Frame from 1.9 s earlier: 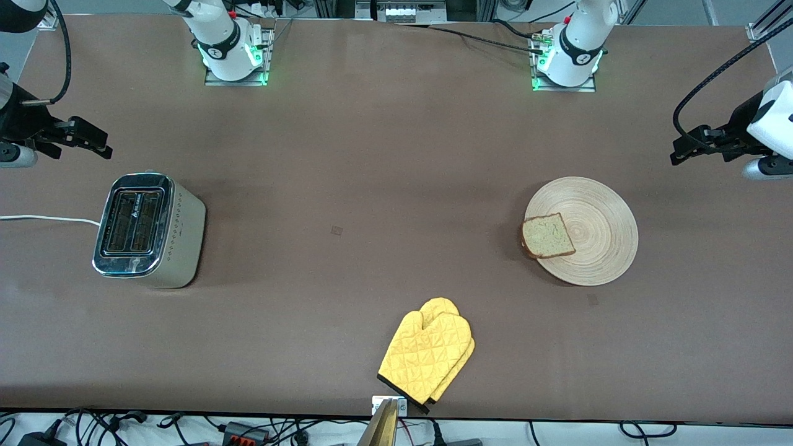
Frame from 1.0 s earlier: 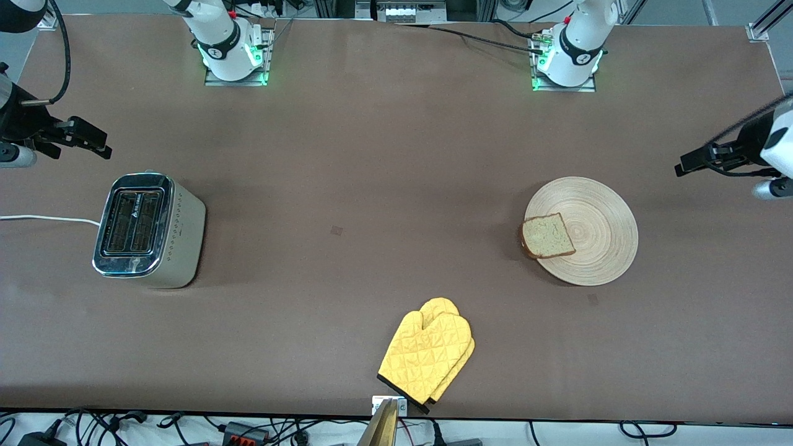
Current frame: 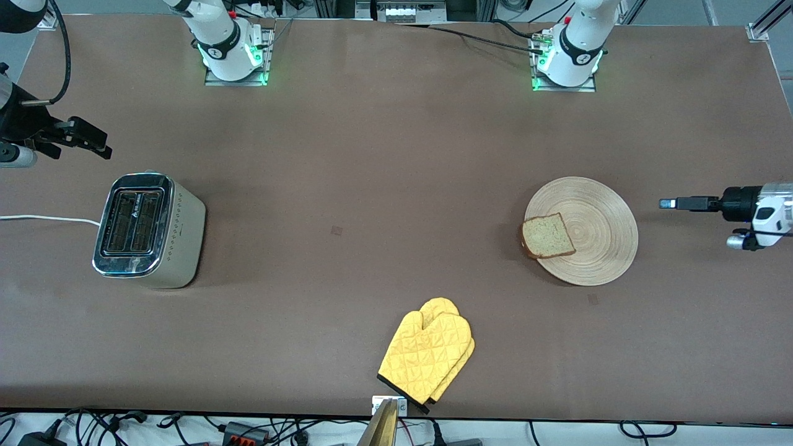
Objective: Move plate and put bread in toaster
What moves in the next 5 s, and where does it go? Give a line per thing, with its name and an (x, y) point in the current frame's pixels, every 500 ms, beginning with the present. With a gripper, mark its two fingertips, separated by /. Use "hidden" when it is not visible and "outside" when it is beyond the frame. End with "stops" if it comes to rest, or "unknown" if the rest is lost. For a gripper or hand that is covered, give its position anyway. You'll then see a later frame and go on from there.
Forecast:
round wooden plate: (581, 230) (581, 230) (581, 230) (581, 230) (574, 232) (551, 234) (466, 225) (403, 216) (363, 210) stops
slice of bread: (548, 237) (548, 237) (548, 237) (548, 237) (538, 238) (511, 239) (427, 227) (362, 216) (323, 209) stops
robot's left gripper: (661, 204)/(678, 205) (638, 214)/(651, 216) (623, 219)/(635, 221) (615, 220)/(626, 223) (614, 219)/(616, 220) (595, 224)/(595, 225) (520, 221)/(521, 222) (431, 207)/(433, 208) (408, 209)/(409, 210) (404, 210)/(406, 212) (410, 219)/(418, 223)
robot's right gripper: (61, 155)/(107, 155) (61, 155)/(107, 155) (59, 155)/(106, 155) (59, 155)/(106, 155) (59, 155)/(106, 155) (59, 155)/(106, 155) (60, 156)/(107, 156) (113, 182)/(156, 179) (160, 198)/(201, 190) (202, 203)/(238, 195) (224, 208)/(256, 201)

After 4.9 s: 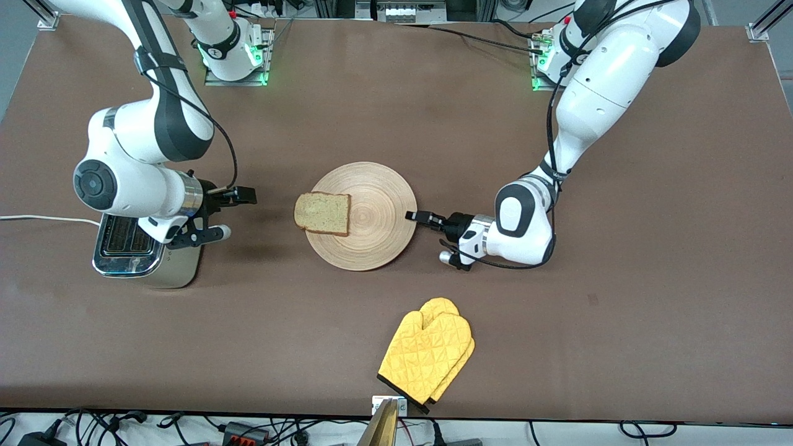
slice of bread: (323, 213) (326, 212) (326, 212) (326, 212) (326, 212) (326, 214) (302, 219) (228, 210) (150, 201) (122, 203) (121, 209)
robot's left gripper: (405, 215)/(412, 218) (458, 241)/(467, 246) (539, 238)/(548, 246) (616, 234)/(633, 247) (659, 197)/(695, 224) (699, 196)/(749, 223) (683, 200)/(738, 218) (698, 188)/(752, 198) (675, 174)/(726, 176) (668, 160)/(719, 161) (672, 165)/(724, 166)
robot's right gripper: (218, 207)/(252, 200) (248, 211)/(277, 206) (275, 210)/(301, 207) (287, 211)/(310, 209) (293, 210)/(307, 209) (300, 210)/(304, 210) (292, 213)/(294, 212) (200, 204)/(203, 203) (115, 191)/(119, 191) (82, 189)/(87, 189) (95, 196)/(100, 196)

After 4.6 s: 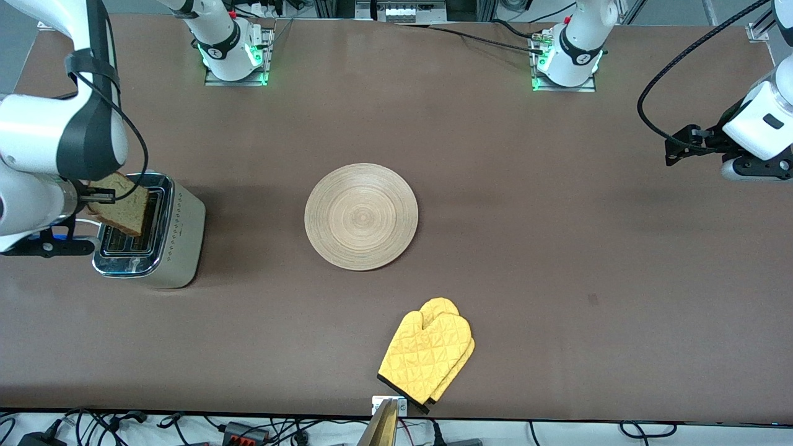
slice of bread: (119, 204) (121, 210) (124, 216) (126, 216) (128, 216) (130, 217) (133, 219) stops
robot's left gripper: (669, 161)/(721, 163) (674, 168)/(727, 170) (673, 169)/(725, 171) (672, 167)/(725, 169) (669, 153)/(721, 155) (664, 152)/(714, 150) (662, 154)/(712, 152) stops
robot's right gripper: (88, 191)/(92, 192) (94, 199)/(98, 200) (94, 204)/(98, 205) (101, 201)/(105, 202) (103, 199)/(107, 199) (106, 203)/(110, 204) (113, 209)/(117, 210) (105, 212)/(132, 213) (76, 214)/(126, 217) (65, 208)/(113, 212) (56, 214)/(106, 218)

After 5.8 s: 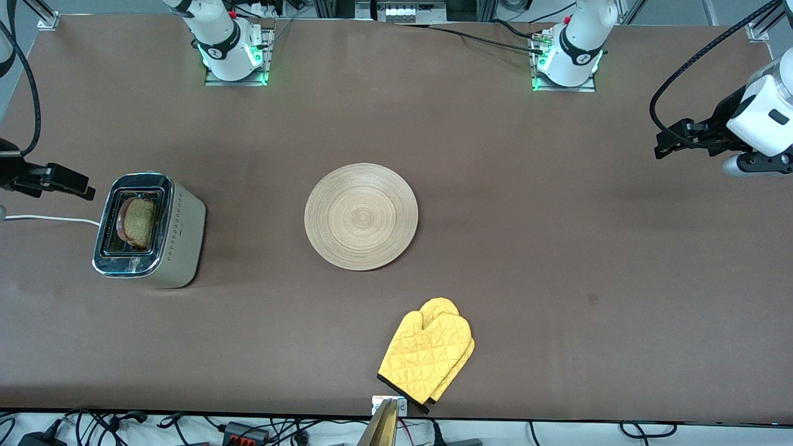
robot's right gripper: (43, 191)/(91, 194) (64, 170)/(109, 172) (61, 160)/(107, 161) (62, 159)/(107, 161) (56, 162)/(104, 163) (56, 163)/(103, 164) (59, 163)/(106, 165) (60, 164)/(108, 165) (60, 162)/(108, 163) stops

